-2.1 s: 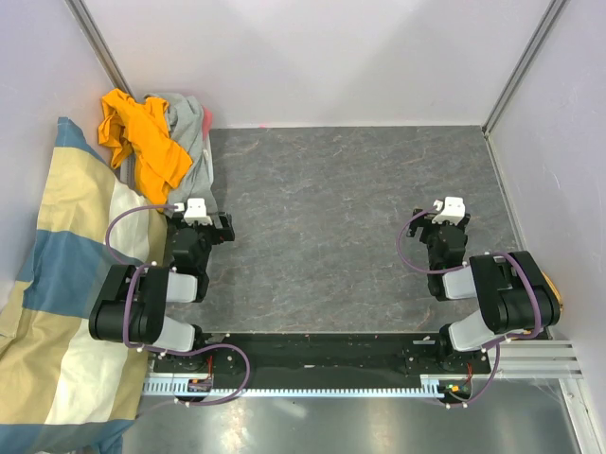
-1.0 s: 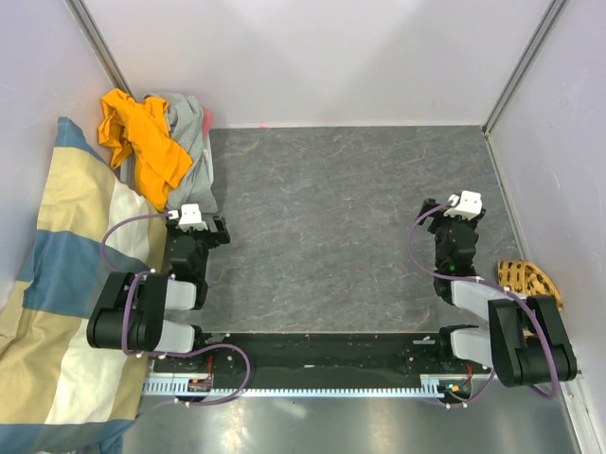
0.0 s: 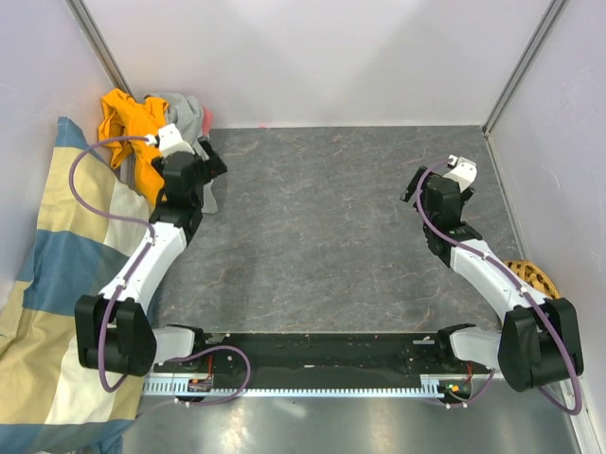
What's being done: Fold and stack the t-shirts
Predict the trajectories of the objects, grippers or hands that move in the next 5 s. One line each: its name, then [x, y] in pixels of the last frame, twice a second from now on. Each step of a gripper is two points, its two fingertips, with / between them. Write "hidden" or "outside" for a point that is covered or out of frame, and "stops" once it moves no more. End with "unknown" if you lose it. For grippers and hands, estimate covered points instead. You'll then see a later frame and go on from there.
orange t-shirt: [145, 142] [145, 142] [145, 142] [145, 142] [190, 151] [236, 161] [264, 187] [263, 210] [278, 211] [311, 224] [320, 227]
robot's left gripper: [185, 166]/[214, 153] [163, 142]/[193, 129] [147, 151]/[173, 140] [156, 149]/[158, 149] [159, 131]/[159, 131] [216, 60]/[216, 60] [281, 141]/[281, 141] [325, 153]/[325, 153] [365, 162]/[365, 162] [420, 209]/[420, 209] [351, 190]/[375, 192]
robot's right gripper: [412, 185]/[442, 198] [401, 201]/[430, 212] [400, 204]/[429, 214] [399, 207]/[429, 217] [398, 209]/[427, 219] [394, 209]/[423, 219] [403, 208]/[432, 219] [395, 200]/[426, 206] [385, 195]/[415, 195] [400, 187]/[432, 187] [394, 192]/[426, 193]

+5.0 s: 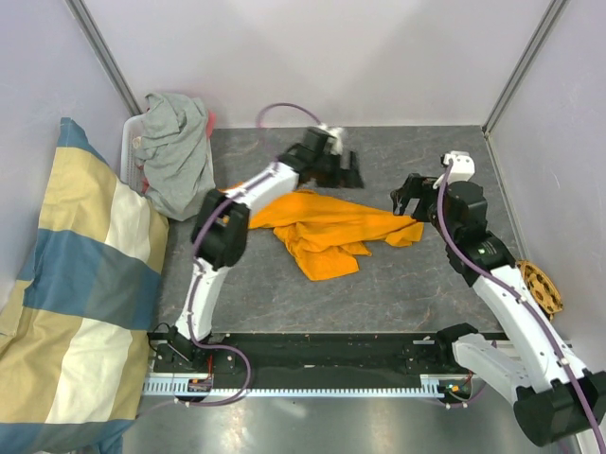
orange t-shirt: [320, 227] [320, 227] [320, 227] [320, 227] [322, 223] [328, 226] [334, 229] [339, 230] [335, 214] [315, 171] [306, 166]
robot's left gripper: [340, 186]/[363, 187] [285, 186]/[312, 184] [272, 194]/[299, 191] [263, 193]/[289, 189] [252, 192]/[278, 187] [245, 198]/[272, 192] [247, 203]/[272, 198] [260, 203]/[260, 203] [254, 131]/[254, 131] [226, 95]/[226, 95] [171, 69]/[171, 69]
robot's right gripper: [393, 192]/[425, 194] [381, 231]/[410, 233] [385, 237]/[407, 238] [395, 238]/[395, 238] [428, 191]/[428, 191] [455, 198]/[455, 198] [455, 202]/[455, 202] [454, 202]/[454, 202] [454, 203]/[454, 203] [464, 198]/[464, 198] [498, 172]/[498, 172]

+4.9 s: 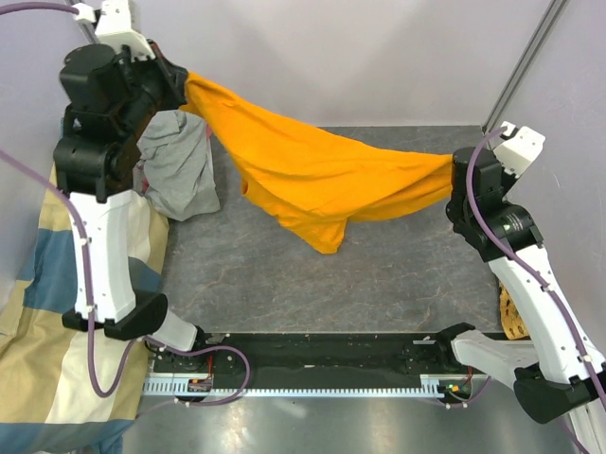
orange t-shirt: [308, 165] [301, 169] [311, 194] [318, 200] [320, 202] [320, 202] [320, 202] [321, 202] [332, 202] [342, 202] [336, 197]
robot's left gripper: [184, 70]/[184, 70] [135, 74]/[135, 74] [197, 109]/[197, 109] [247, 118]/[249, 118] [243, 149]/[275, 146] [293, 248]/[320, 258] [304, 259]/[331, 269] [315, 257]/[333, 264] [308, 241]/[308, 241] [235, 128]/[235, 128] [234, 132]/[234, 132]
robot's right gripper: [494, 173]/[494, 173] [508, 170]/[508, 170] [480, 189]/[480, 189] [451, 197]/[451, 197] [445, 204]/[445, 204] [443, 204]/[443, 204] [443, 206]/[443, 206] [443, 207]/[443, 207] [445, 208]/[445, 208] [449, 207]/[449, 207] [445, 213]/[445, 213]

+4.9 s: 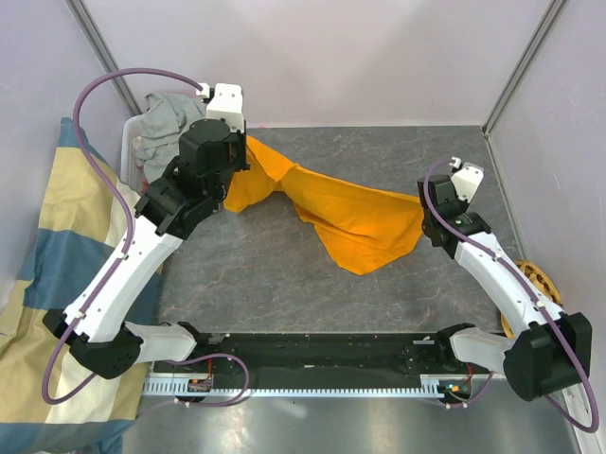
orange t-shirt: [336, 208] [336, 168] [327, 145] [325, 198] [318, 235] [329, 143] [324, 148] [321, 200] [326, 209] stops
robot's left gripper: [237, 137]/[237, 137] [240, 77]/[240, 77] [220, 49]/[220, 49] [175, 150]/[175, 150] [235, 124]/[235, 124] [254, 62]/[254, 62] [237, 158]/[237, 158] [247, 250]/[247, 250] [245, 252]/[245, 252] [249, 259]/[249, 259] [254, 238]/[254, 238]
robot's right gripper: [446, 213]/[446, 213] [463, 155]/[463, 155] [483, 109]/[483, 109] [476, 155]/[476, 155] [437, 165]/[437, 165] [435, 83]/[435, 83] [430, 180]/[430, 180] [422, 231]/[422, 231] [422, 246]/[422, 246] [428, 255]/[428, 255] [433, 257]/[433, 257]

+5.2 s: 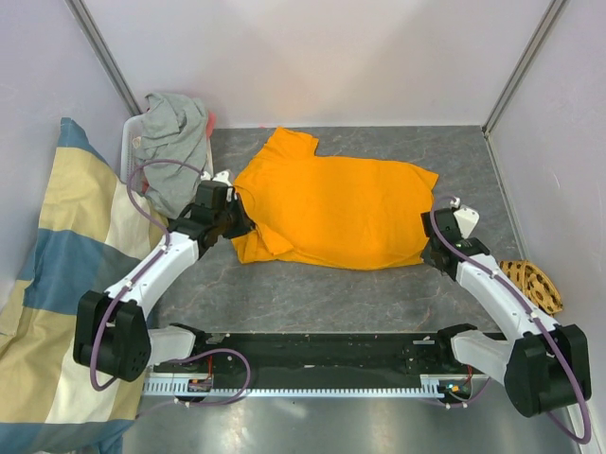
orange t-shirt: [328, 205] [328, 203] [330, 184] [331, 192] [331, 206] stops
robot's left gripper: [254, 226]/[254, 226] [255, 220]/[255, 220] [259, 157]/[259, 157] [270, 192]/[270, 192] [314, 267]/[319, 268] [299, 241]/[324, 250] [313, 276]/[324, 279] [319, 270]/[326, 270] [308, 274]/[314, 274] [318, 273]/[324, 272] [315, 271]/[324, 270]
robot's right gripper: [434, 258]/[434, 258] [435, 255]/[435, 255] [451, 205]/[451, 205] [447, 221]/[447, 221] [443, 228]/[443, 228] [437, 235]/[437, 235] [435, 235]/[435, 235] [433, 236]/[433, 236] stops

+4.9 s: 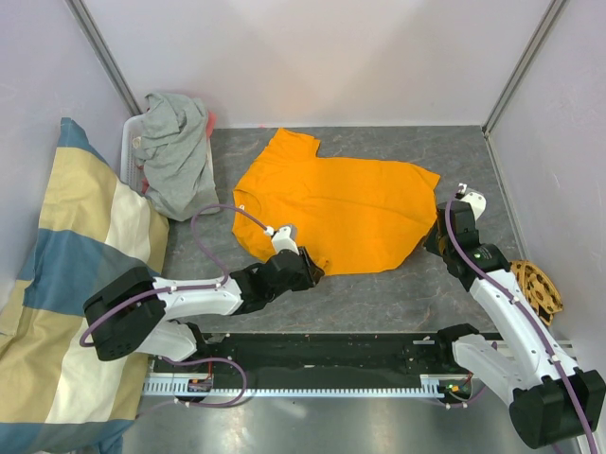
orange t-shirt: [331, 207] [331, 207] [331, 207] [331, 207] [332, 207] [334, 206] [338, 198] [339, 190] [318, 191] [309, 198] [309, 210]
robot's left gripper: [316, 272]/[323, 271] [313, 269]/[323, 267] [315, 269]/[325, 267] [322, 265]/[329, 264] [324, 262]/[324, 262] [306, 239]/[306, 239] [260, 214]/[260, 214] [246, 188]/[246, 188] [242, 143]/[242, 143] [238, 128]/[238, 128] [244, 136]/[244, 136]
robot's right gripper: [431, 237]/[431, 237] [431, 237]/[431, 237] [431, 238]/[431, 238] [430, 238]/[430, 238] [430, 238]/[430, 238] [431, 238]/[431, 238] [441, 233]/[441, 233] [449, 220]/[449, 220] [460, 184]/[460, 184] [436, 185]/[436, 185] [395, 233]/[395, 233]

